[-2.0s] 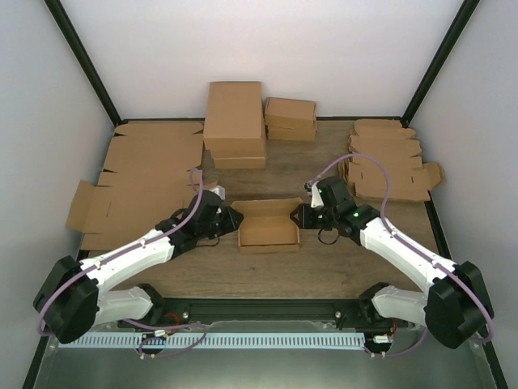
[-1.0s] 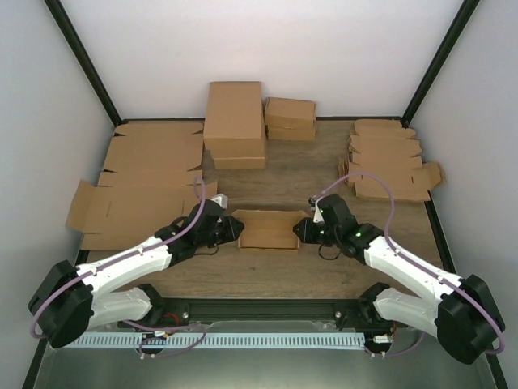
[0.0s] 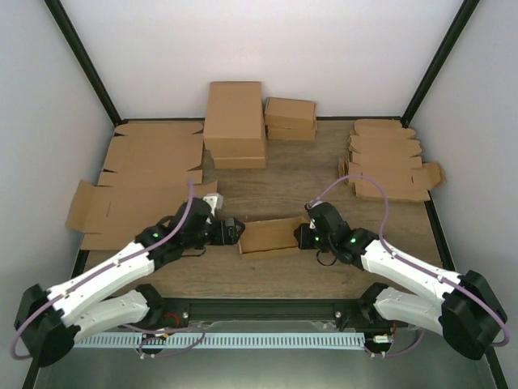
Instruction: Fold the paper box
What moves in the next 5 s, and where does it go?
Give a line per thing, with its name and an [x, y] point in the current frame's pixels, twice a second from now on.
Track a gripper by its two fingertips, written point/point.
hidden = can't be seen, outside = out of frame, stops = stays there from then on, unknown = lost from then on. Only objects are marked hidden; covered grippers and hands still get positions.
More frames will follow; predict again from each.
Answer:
robot's left gripper: [222, 227]/[245, 227] [239, 209]/[256, 223] [262, 218]/[271, 232] [266, 229]/[267, 230] [265, 233]/[267, 234] [265, 238]/[268, 241] stops
robot's right gripper: [295, 233]/[299, 233] [292, 231]/[296, 231] [292, 233]/[296, 232] [289, 233]/[298, 231] [289, 235]/[300, 232] [295, 232]/[307, 231] [308, 229]/[309, 229] [300, 230]/[300, 230] [299, 224]/[300, 224] [295, 227]/[295, 227] [294, 228]/[294, 228]

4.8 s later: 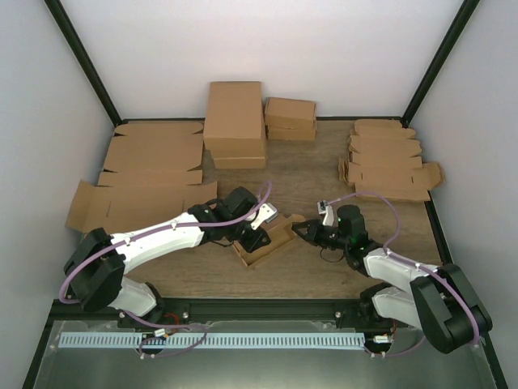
robot's left gripper: [266, 238]/[269, 242] [267, 238]/[270, 241] [267, 239]/[271, 243] [265, 243]/[275, 252] [266, 244]/[279, 254] [232, 245]/[247, 247] [226, 249]/[234, 248] [235, 249]/[240, 248] [227, 232]/[238, 230] [239, 222]/[255, 222] [251, 228]/[260, 229]
robot's right gripper: [293, 227]/[293, 227] [296, 224]/[296, 224] [291, 229]/[291, 229] [306, 229]/[307, 229] [296, 219]/[306, 220] [281, 223]/[292, 221] [281, 233]/[289, 231] [285, 228]/[291, 227] [294, 223]/[309, 222] [293, 250]/[310, 258] [290, 259]/[302, 270]

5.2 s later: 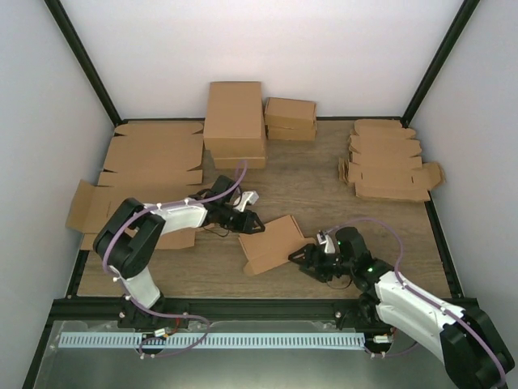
small brown cardboard box: [274, 244] [273, 237] [270, 226] [270, 220] [263, 218] [258, 217] stops
robot's left gripper: [256, 228]/[264, 229] [255, 225]/[259, 224] [252, 226]/[255, 225] [250, 224]/[253, 223] [249, 224]/[252, 223] [244, 224]/[251, 223] [234, 212]/[245, 213] [231, 223]/[241, 227] [234, 218]/[247, 235] [233, 208]/[251, 221] [229, 211]/[252, 214]
robot's right gripper: [289, 257]/[300, 268] [286, 250]/[298, 259] [280, 240]/[292, 249] [271, 229]/[282, 235] [266, 226]/[273, 230] [259, 224]/[266, 228] [257, 224]/[264, 227] [257, 224]/[264, 226] [257, 223]/[264, 226] [258, 214]/[270, 215] [270, 193]/[280, 180]

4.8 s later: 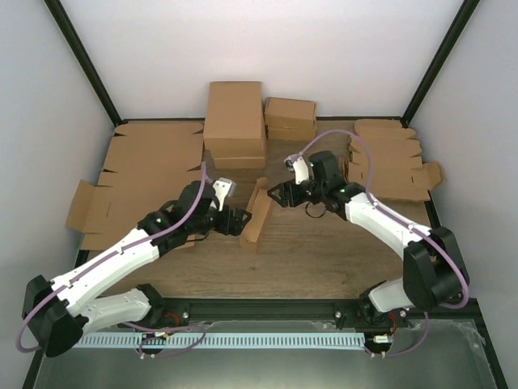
small brown cardboard box: [257, 217] [257, 217] [257, 216] [257, 216] [258, 218] [268, 222] [279, 221] stops
robot's left gripper: [229, 208]/[251, 216] [233, 234]/[252, 229] [239, 249]/[256, 240] [241, 245]/[257, 237] [239, 242]/[255, 234] [236, 228]/[253, 220] [239, 223]/[253, 221] [248, 225]/[257, 225] [245, 225]/[252, 224] [250, 228]/[251, 228] [248, 223]/[256, 221]
robot's right gripper: [268, 194]/[281, 188] [265, 181]/[271, 164] [264, 188]/[264, 176] [261, 184]/[261, 178] [265, 181]/[265, 180] [283, 193]/[283, 192] [305, 196]/[305, 196] [307, 199]/[307, 199] stops

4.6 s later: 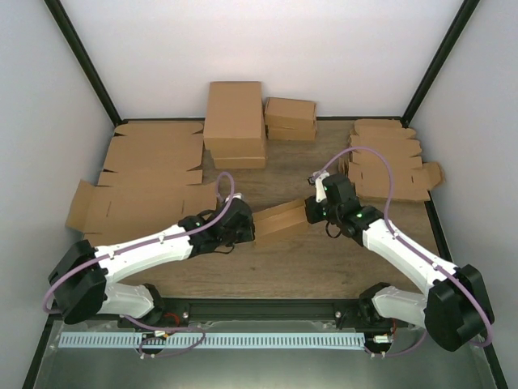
small brown cardboard box: [280, 222] [281, 222] [282, 223] [282, 223] [282, 223] [281, 225] [278, 228] [276, 231] stops
robot's right gripper: [306, 202]/[307, 201] [306, 202]/[306, 202] [306, 202]/[307, 202] [307, 203]/[307, 203] [307, 204]/[308, 204] [306, 206]/[306, 206] [304, 218]/[304, 218] [305, 220]/[306, 220] stops

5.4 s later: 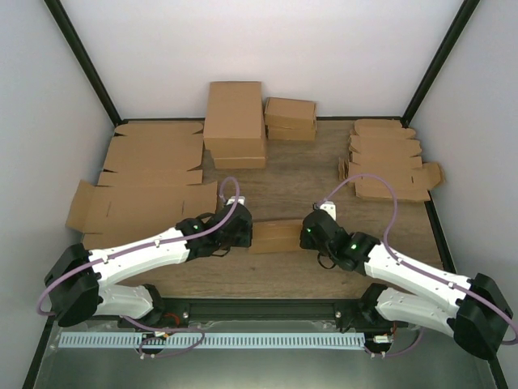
small brown cardboard box: [278, 236] [278, 237] [280, 241] [283, 243] [286, 245] [287, 245] stops
robot's left gripper: [248, 231]/[248, 231] [248, 232]/[248, 232] [253, 236]/[253, 236] [255, 241]/[255, 241] [259, 247]/[259, 247] [256, 252]/[265, 253] [260, 243]/[267, 243] [264, 230]/[264, 230] [264, 242]/[264, 242] [263, 247]/[263, 247] [263, 248]/[263, 248]
robot's right gripper: [305, 229]/[308, 230] [304, 232]/[310, 233] [302, 237]/[316, 238] [292, 234]/[320, 236] [299, 231]/[321, 235] [305, 234]/[323, 239] [304, 231]/[328, 237] [310, 204]/[310, 204] [305, 219]/[305, 219] [303, 230]/[303, 230] [302, 222]/[302, 222]

